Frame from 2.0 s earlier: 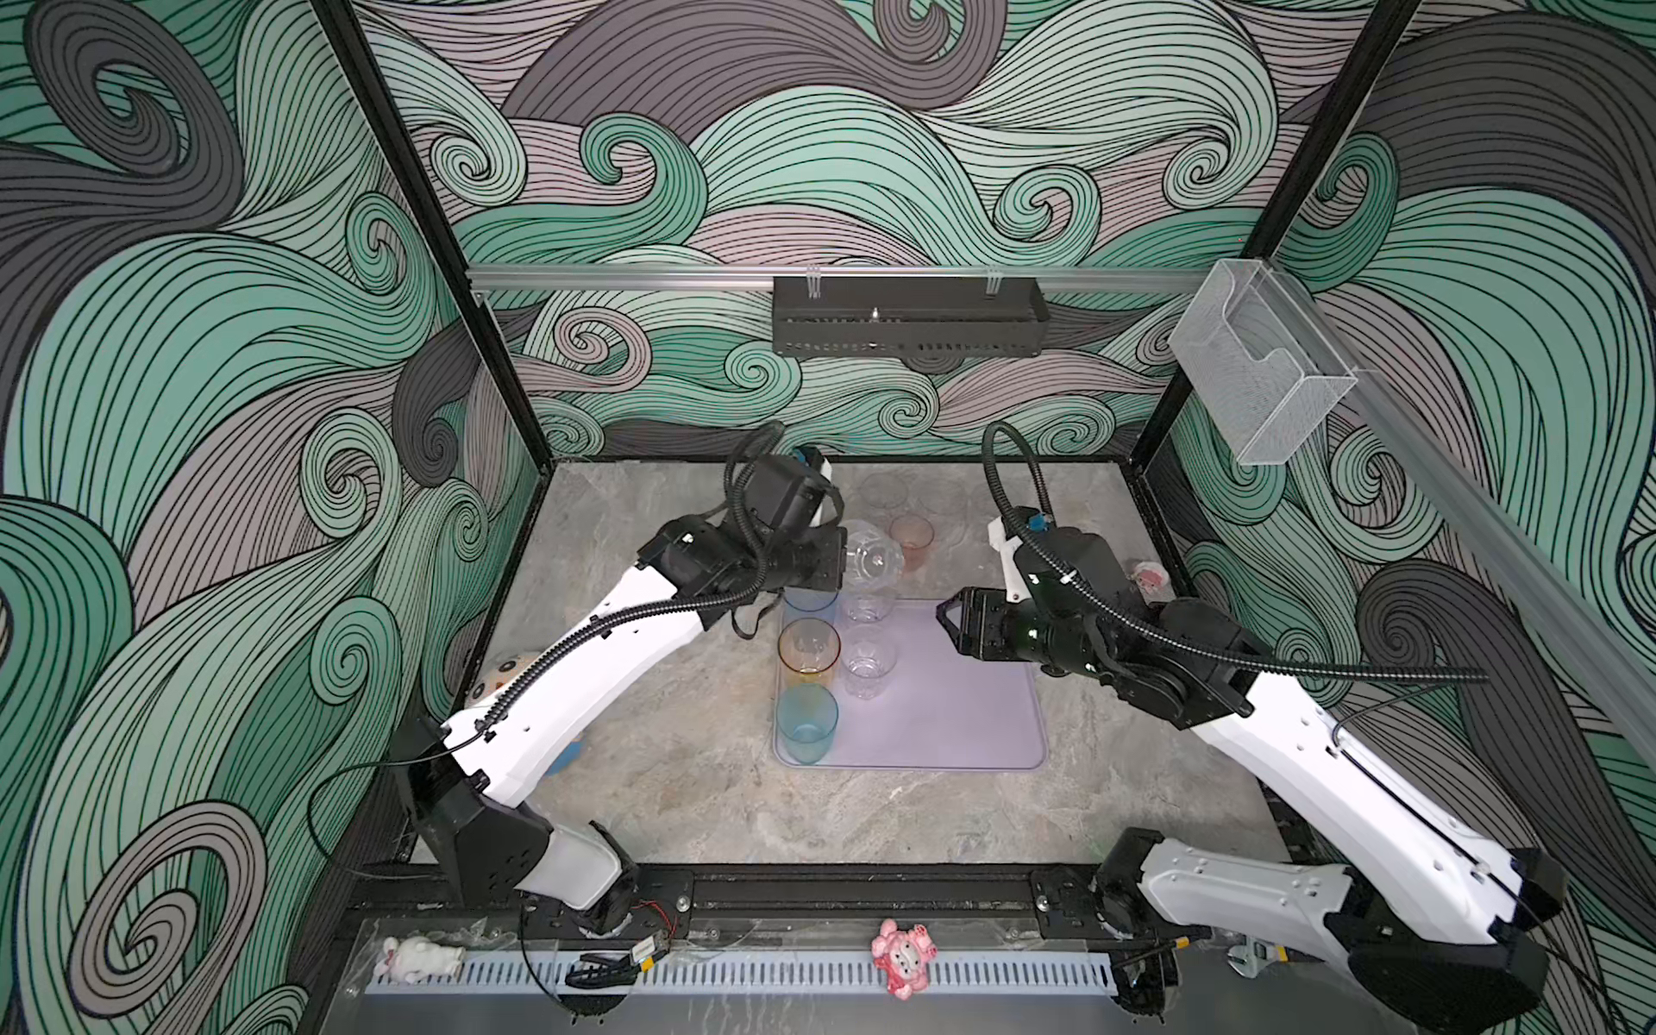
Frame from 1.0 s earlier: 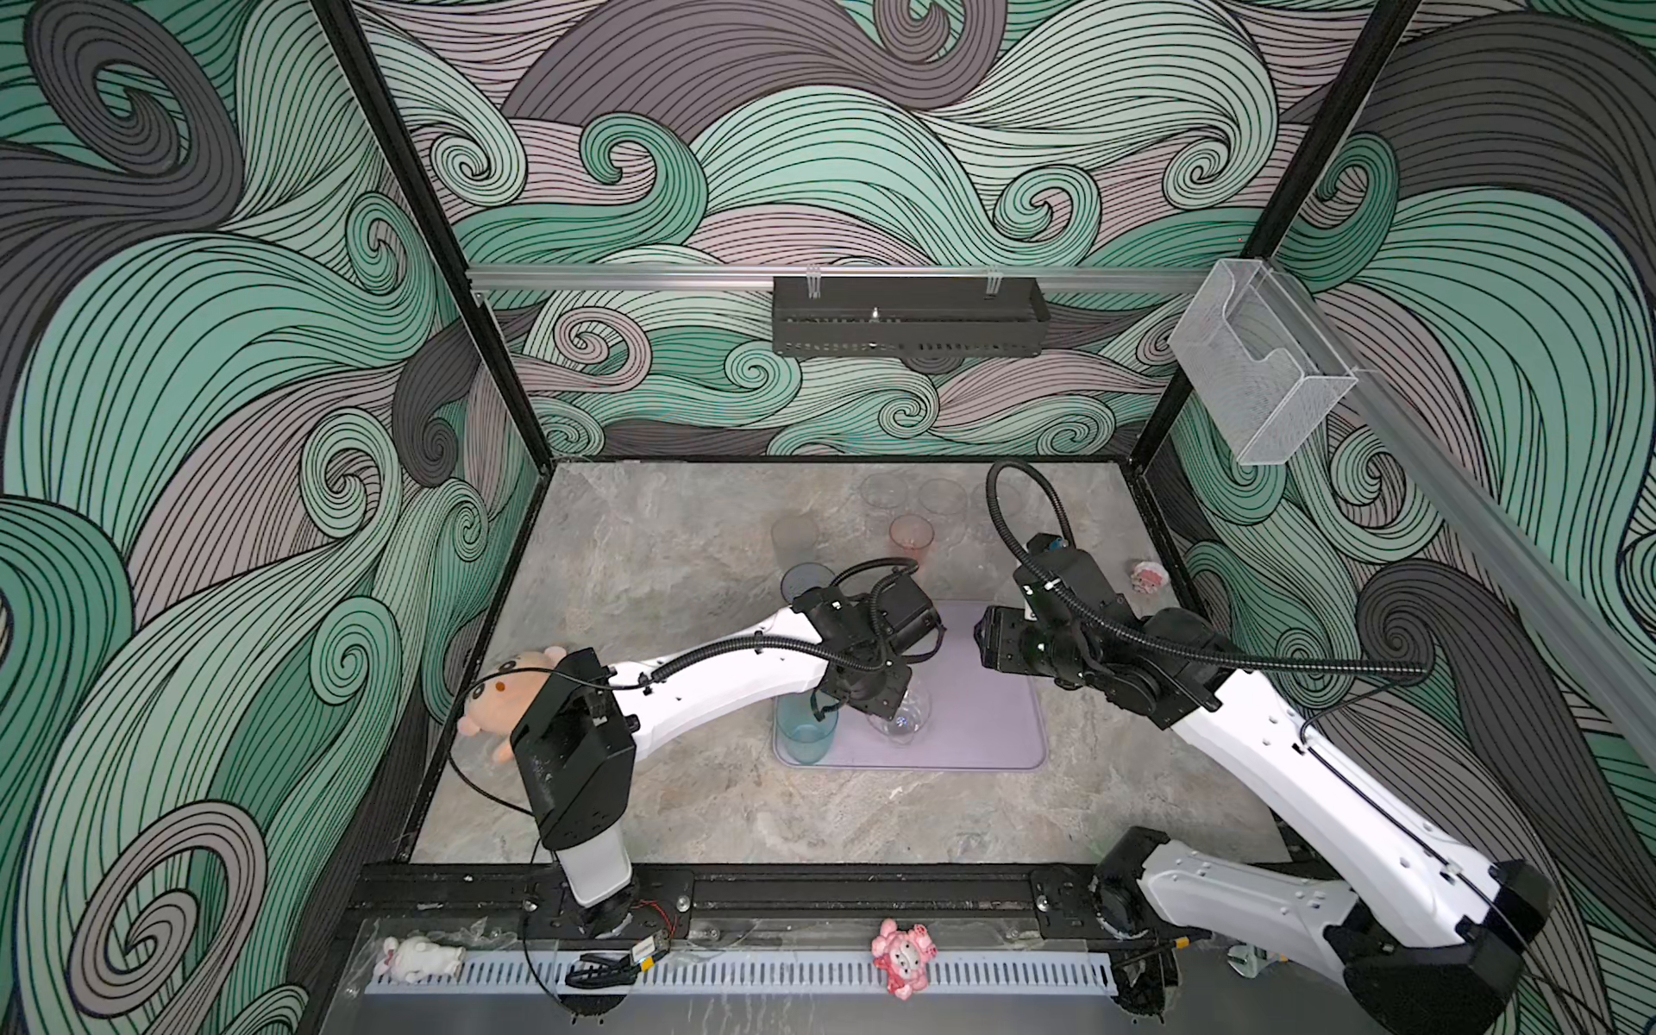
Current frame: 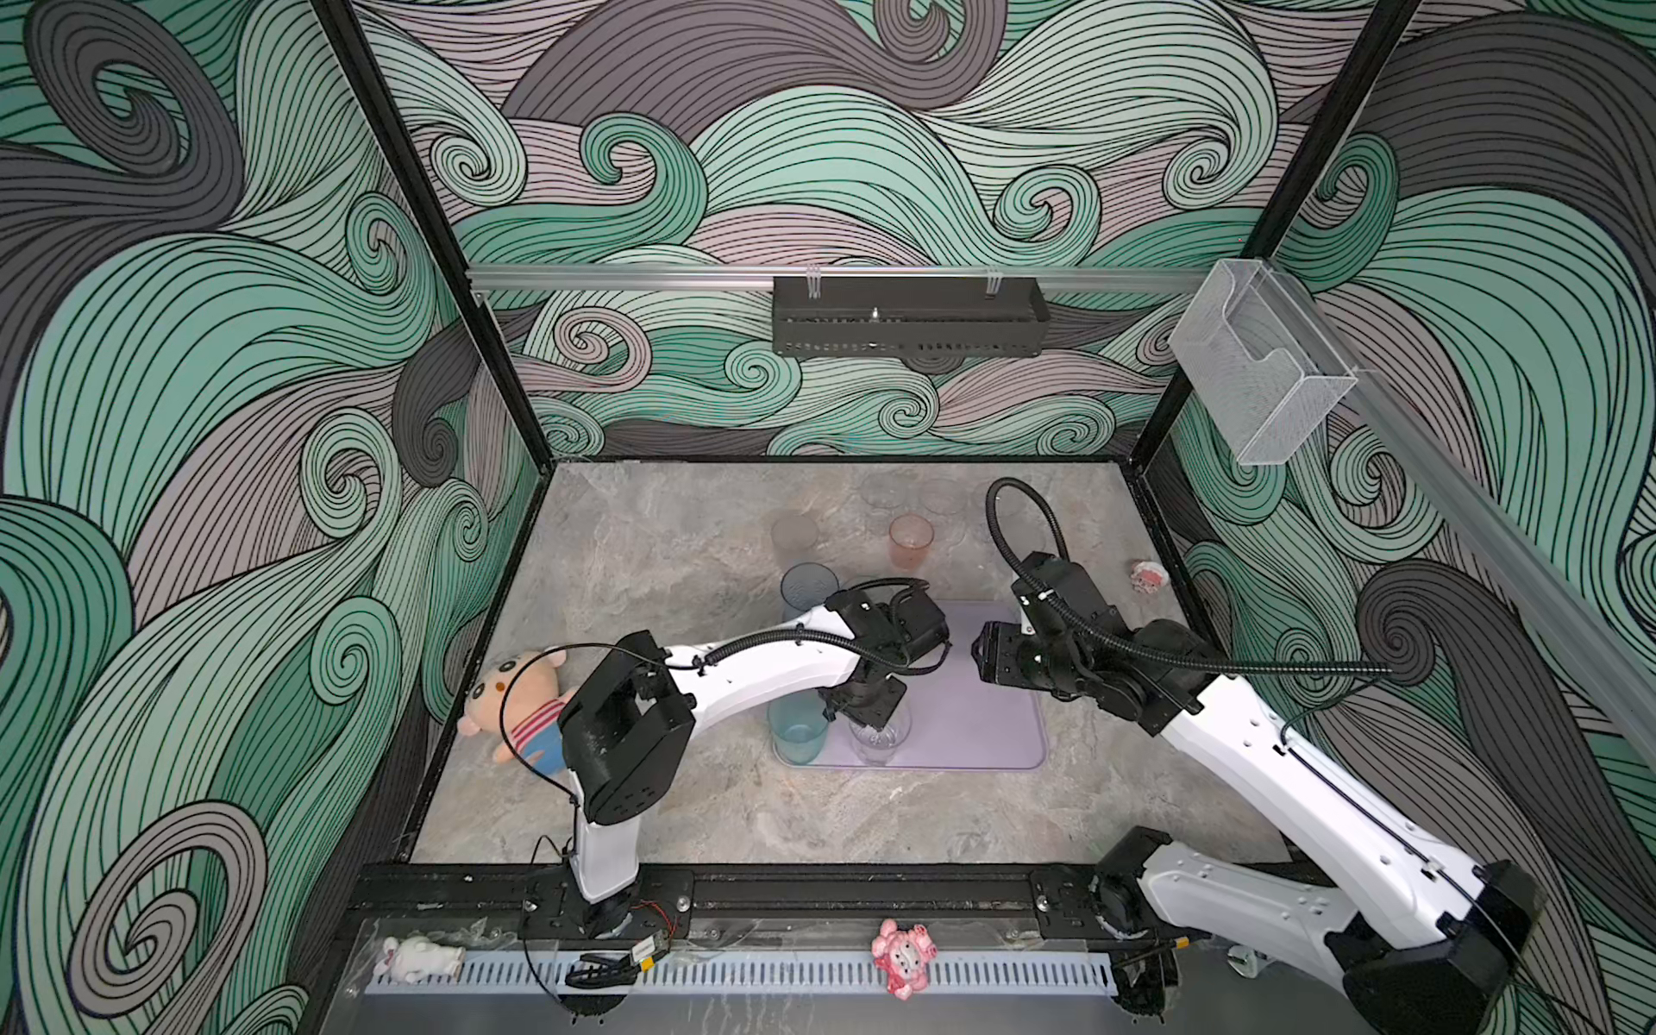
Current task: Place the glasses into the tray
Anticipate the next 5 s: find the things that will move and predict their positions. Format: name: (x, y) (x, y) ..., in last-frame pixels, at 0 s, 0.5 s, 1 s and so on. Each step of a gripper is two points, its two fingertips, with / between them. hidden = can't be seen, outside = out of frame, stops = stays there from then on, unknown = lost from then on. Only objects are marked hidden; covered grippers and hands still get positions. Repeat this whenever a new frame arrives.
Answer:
clear faceted glass: (942, 515) (942, 515) (942, 515) (942, 515) (942, 515) (942, 515) (942, 515) (942, 515) (942, 515) (946, 505) (940, 571)
robot's left gripper: (850, 703)/(862, 711) (860, 668)/(878, 680) (738, 618)/(761, 625) (706, 607)/(731, 611) (685, 598)/(722, 592) (702, 612)/(735, 607) (711, 621)/(742, 615) (712, 623)/(743, 617) (714, 623)/(744, 617) (713, 605)/(743, 600) (759, 594)/(790, 604)
robot's right gripper: (974, 650)/(1015, 655) (948, 686)/(985, 690) (909, 725)/(945, 725) (904, 703)/(940, 703) (939, 570)/(974, 580) (991, 527)/(1022, 544) (948, 498)/(975, 513) (949, 509)/(962, 516) (958, 515)/(960, 516) (972, 498)/(974, 499) (977, 575)/(979, 576)

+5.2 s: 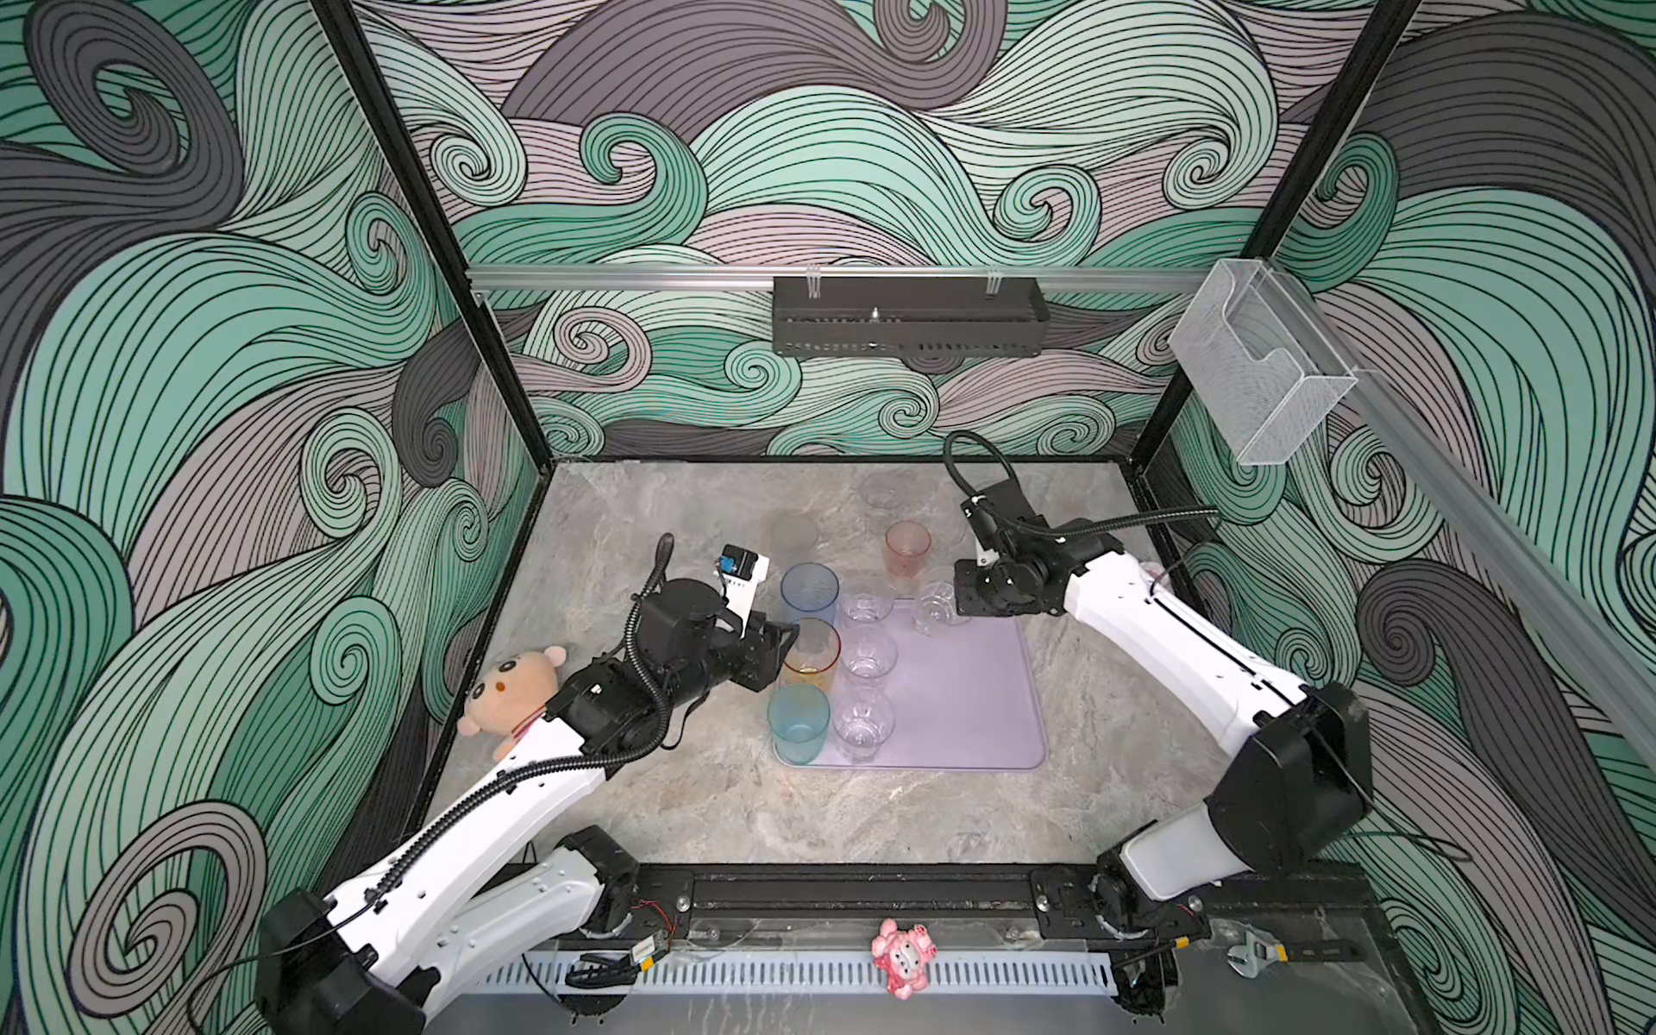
clear faceted glass: hidden (988, 512) (988, 512) (988, 512) (988, 512) (987, 512) (984, 512) (978, 508) (965, 505) (947, 609) (944, 659)
robot's left gripper: (766, 618)/(797, 629) (761, 629)/(792, 639) (754, 629)/(788, 639) (702, 581)/(741, 584) (700, 588)/(733, 582) (717, 602)/(748, 597) (731, 604)/(761, 597) (729, 600)/(759, 593) (721, 572)/(753, 568) (813, 606)/(849, 621) (833, 669)/(867, 692)
robot's right gripper: (972, 598)/(974, 598) (953, 610)/(955, 610) (950, 606)/(957, 605) (954, 567)/(982, 570) (978, 494)/(1010, 505) (1000, 493)/(1026, 503) (1002, 503)/(1015, 507) (1004, 504)/(1006, 505) (991, 507)/(994, 508) (968, 603)/(970, 603) (991, 689)/(994, 688)

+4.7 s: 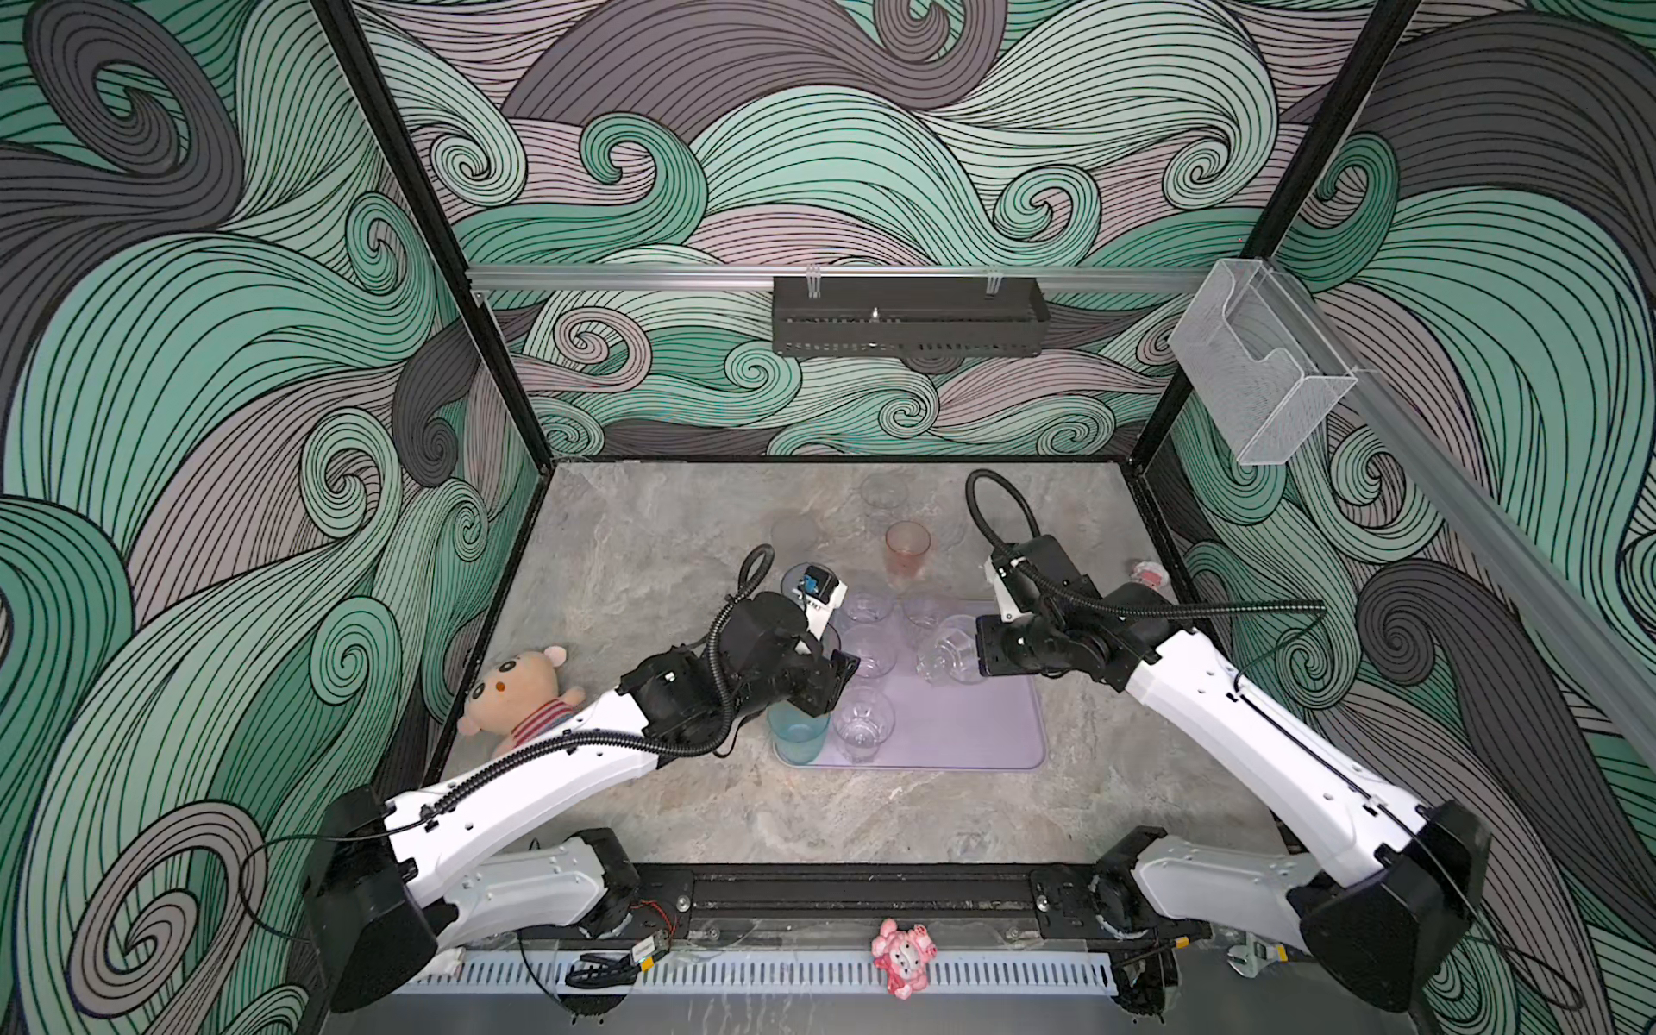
clear faceted glass: (950, 652) (940, 663) (930, 674) stops
clear faceted glass: (880, 499) (880, 499) (880, 499) (880, 499) (880, 499) (880, 499) (880, 499) (880, 499) (880, 497) (895, 483) (933, 549)
robot's left gripper: (823, 644)/(858, 663) (830, 669)/(865, 692) (826, 668)/(862, 689) (823, 665)/(860, 687) (788, 623)/(831, 647) (714, 563)/(757, 566) (721, 588)/(760, 583) (723, 591)/(763, 586) (723, 591)/(762, 587) (717, 570)/(759, 569) (765, 599)/(808, 608)
robot's right gripper: (982, 650)/(985, 650) (978, 683)/(981, 683) (960, 671)/(963, 670) (954, 662)/(957, 661) (940, 601)/(955, 599) (909, 518)/(926, 520) (901, 487)/(923, 493) (900, 497)/(907, 499) (906, 497)/(908, 498) (923, 483)/(926, 484) (948, 553)/(952, 553)

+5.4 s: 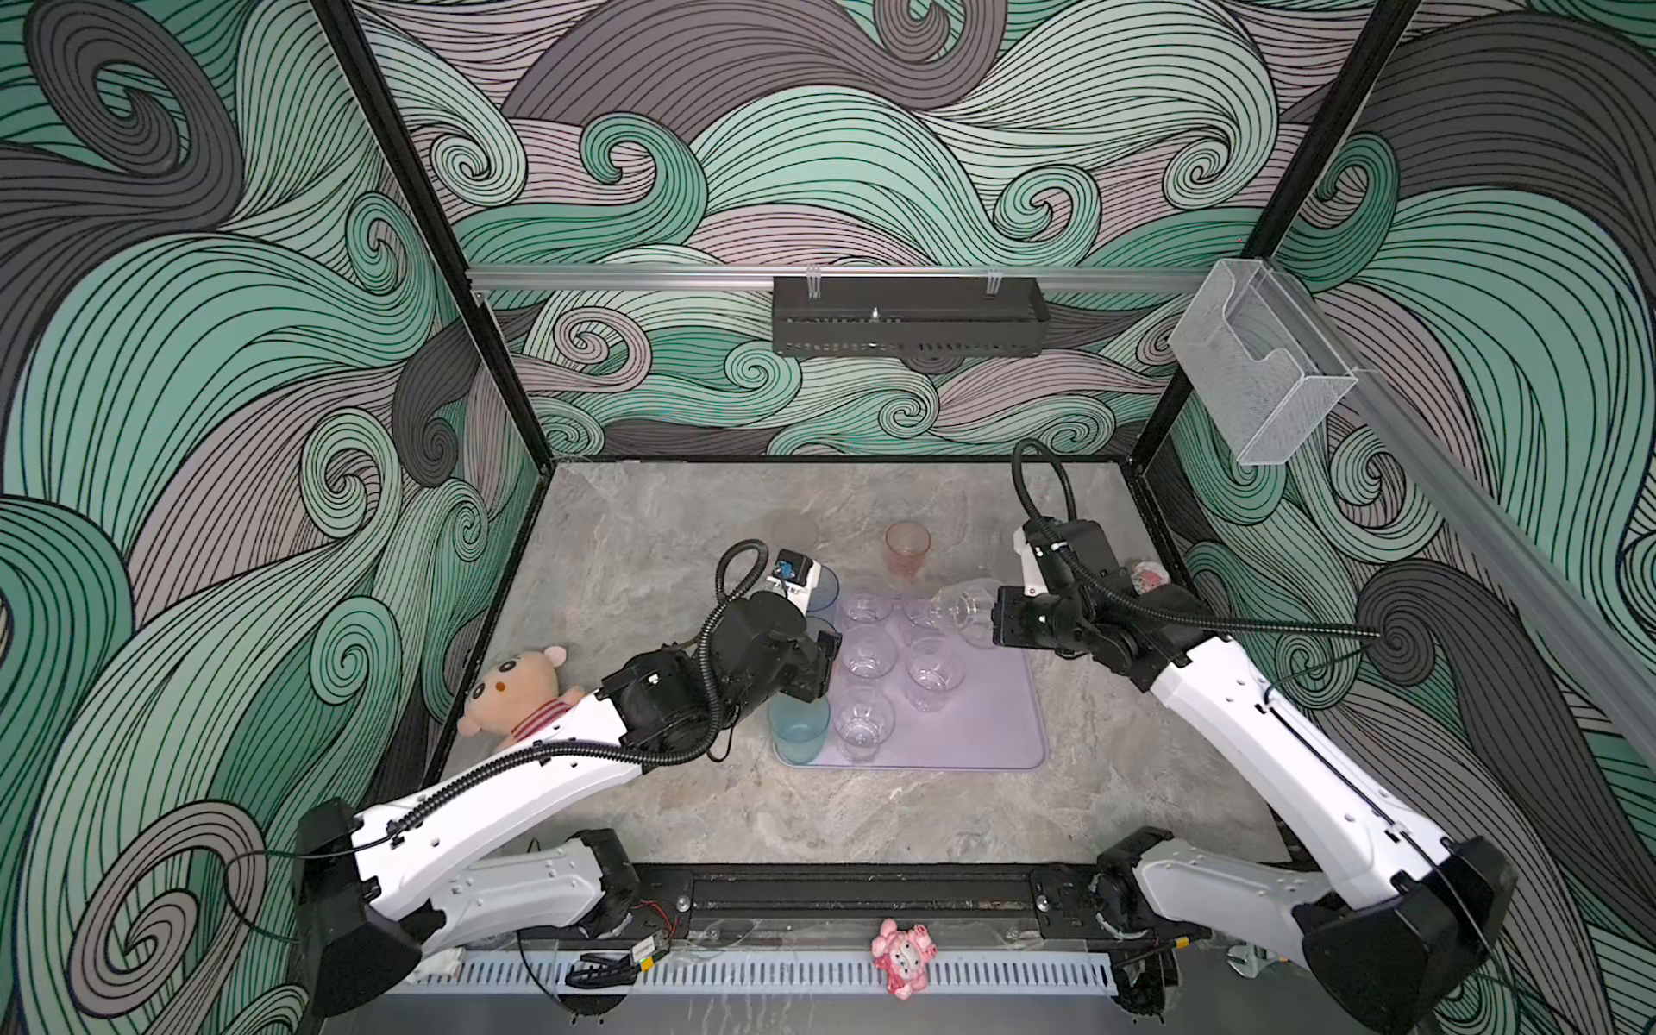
clear faceted glass: (965, 611) (982, 682) (994, 716) (997, 737) (968, 742) (942, 741) (933, 736) stops
robot's left gripper: (798, 625)/(841, 640) (826, 664)/(868, 687) (825, 666)/(868, 691) (792, 674)/(835, 699) (788, 668)/(833, 693) (775, 668)/(821, 692) (774, 666)/(819, 690) (768, 664)/(813, 686) (733, 642)/(781, 657) (725, 646)/(771, 660) (685, 620)/(735, 621)
robot's right gripper: (994, 615)/(997, 616) (1016, 688)/(1019, 688) (1027, 718)/(1031, 717) (1032, 737)/(1036, 736) (997, 739)/(1001, 738) (966, 732)/(970, 731) (960, 729)/(964, 728) (953, 728)/(968, 723) (955, 702)/(977, 698) (949, 720)/(967, 717) (949, 650)/(976, 649)

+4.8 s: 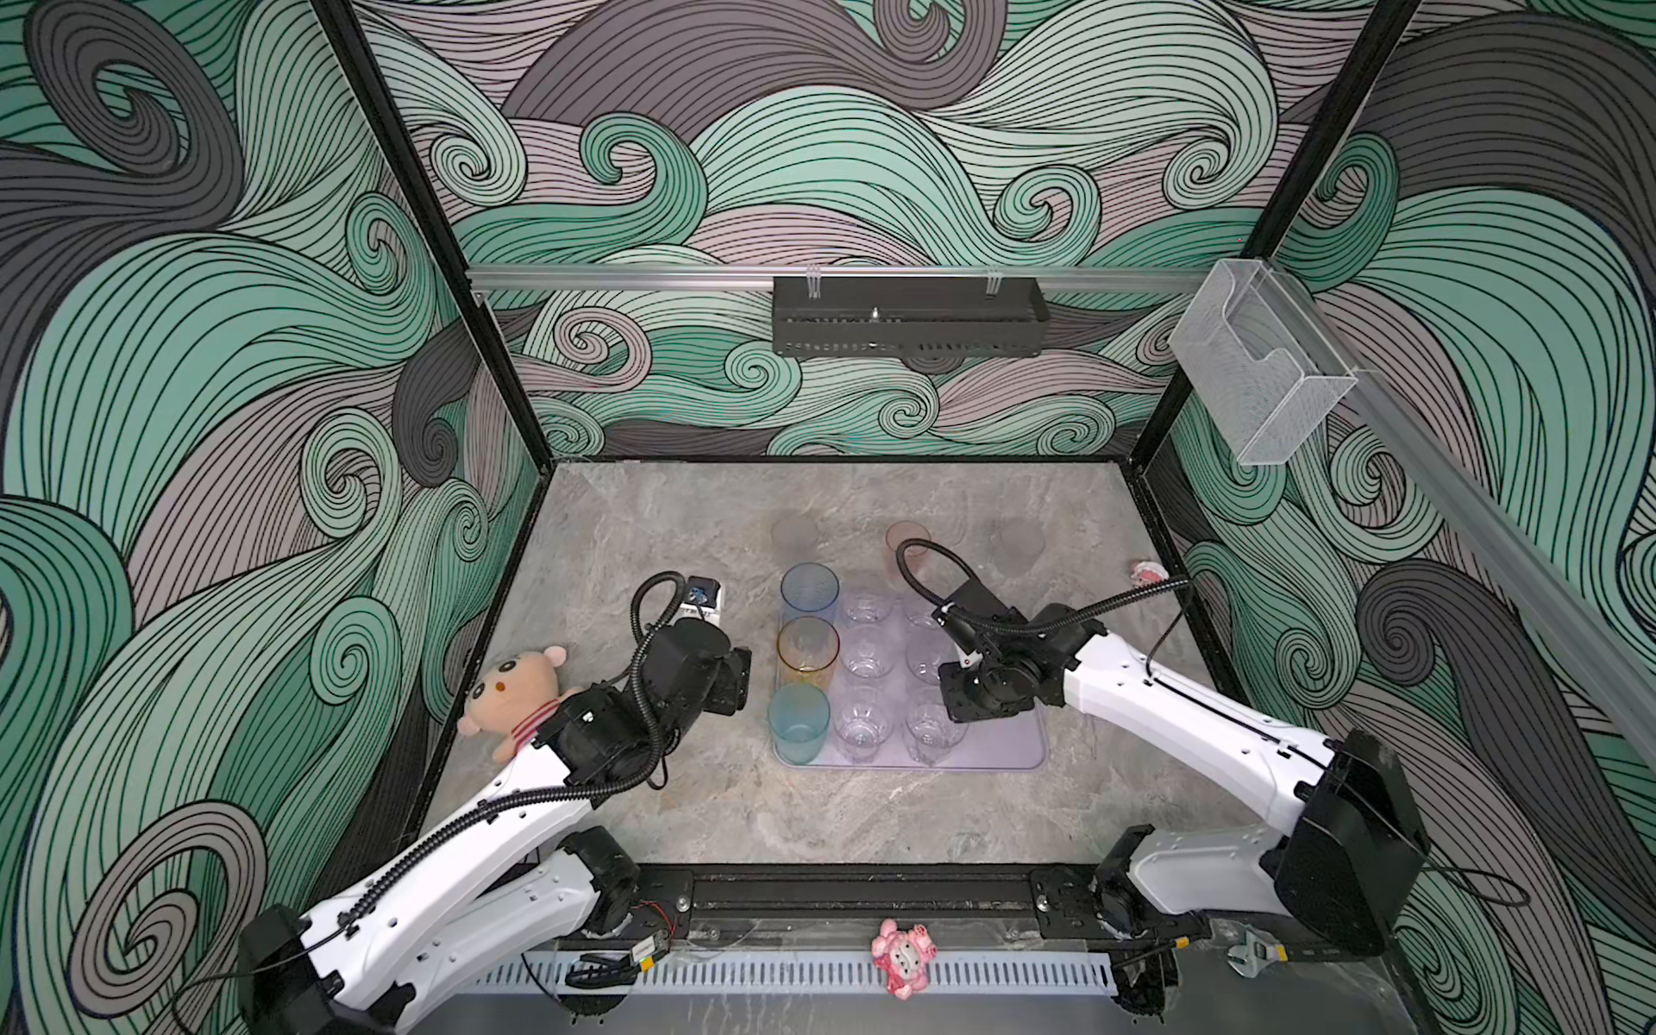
frosted translucent glass: (794, 538) (794, 538) (794, 538) (794, 538) (794, 538) (799, 531) (833, 517) (926, 542) (992, 590) (991, 611) (991, 613)
robot's left gripper: (696, 643)/(745, 651) (686, 612)/(733, 608) (695, 616)/(736, 605) (705, 627)/(747, 615) (707, 627)/(749, 615) (706, 628)/(748, 615) (698, 608)/(742, 602) (768, 602)/(814, 620) (768, 598)/(815, 618) (741, 603)/(790, 620) (730, 600)/(780, 614)
robot's right gripper: (948, 704)/(971, 701) (948, 590)/(978, 592) (931, 532)/(960, 540) (818, 519)/(848, 521) (806, 538)/(828, 539) (817, 527)/(823, 527) (839, 490)/(845, 490) (954, 552)/(959, 553) (1030, 602)/(1035, 603) (1019, 614)/(1024, 615) (1010, 612)/(1020, 614)

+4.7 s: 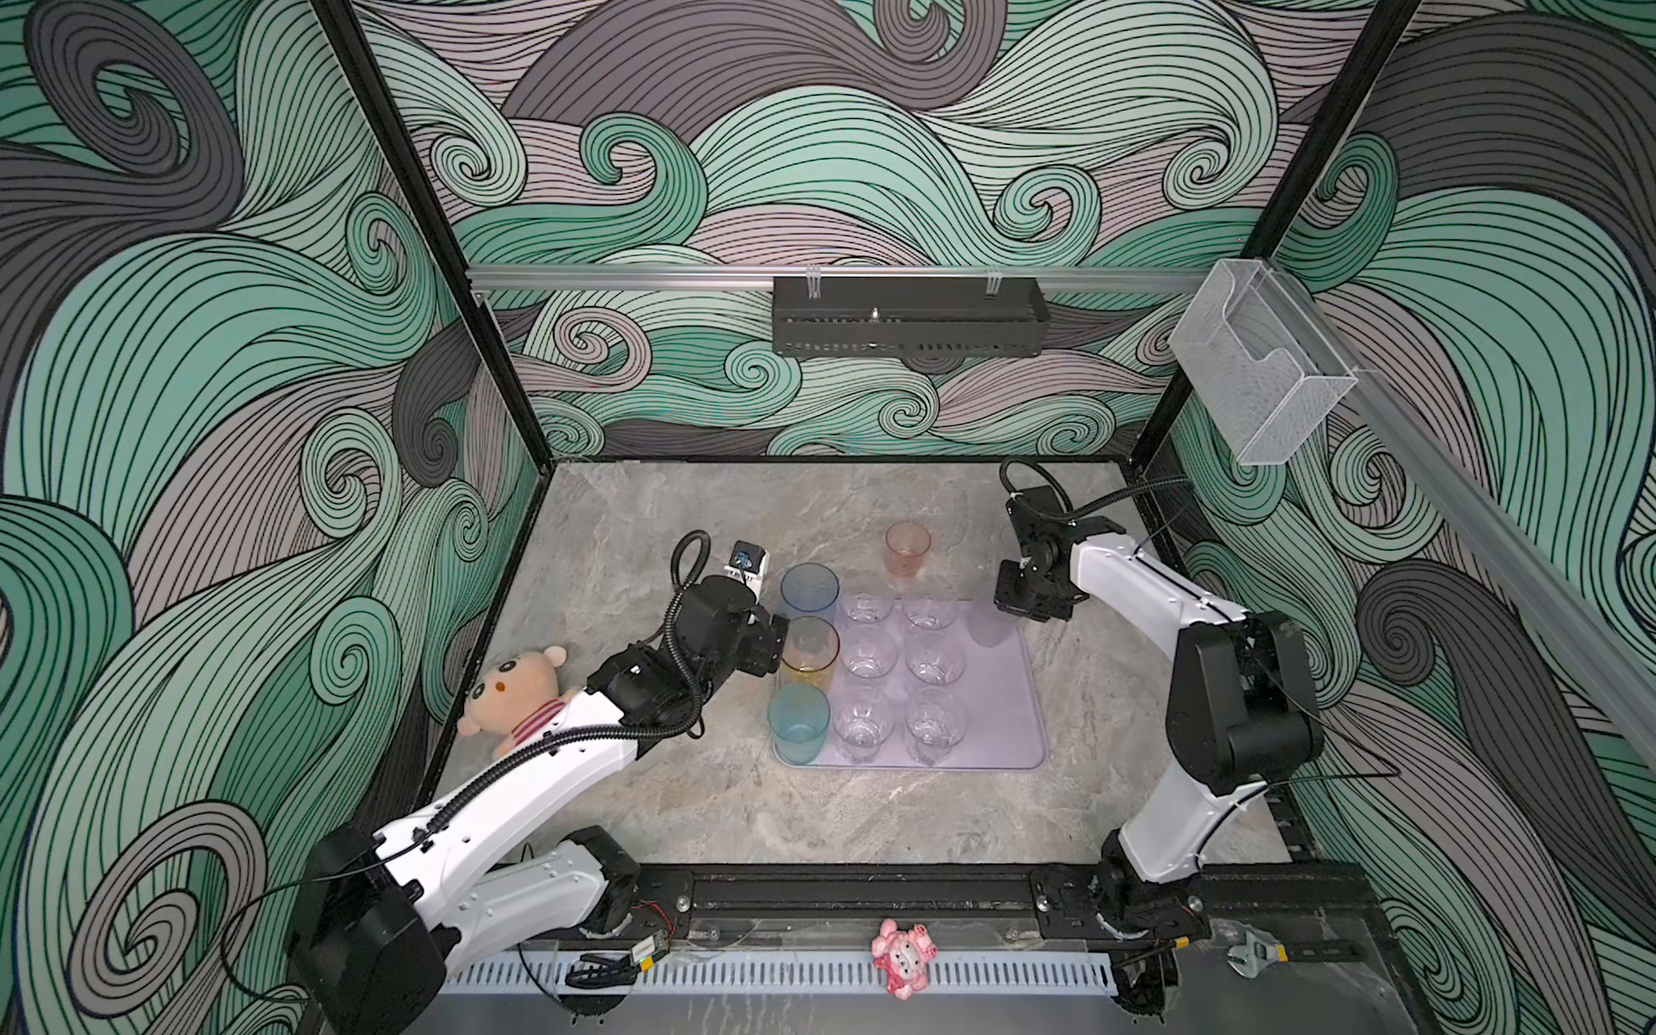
frosted translucent glass: (1014, 543) (1014, 543) (1014, 543) (1014, 543) (1014, 543) (1014, 543) (1014, 543) (1013, 543) (1009, 543) (995, 583) (982, 623)
robot's right gripper: (1015, 608)/(1022, 610) (1008, 606)/(1027, 610) (993, 528)/(1018, 535) (937, 525)/(961, 532) (917, 538)/(937, 544) (954, 524)/(979, 532) (1026, 535)/(1054, 548) (1022, 552)/(1041, 561) (1030, 554)/(1032, 555) (1030, 513)/(1032, 514) (977, 585)/(979, 585)

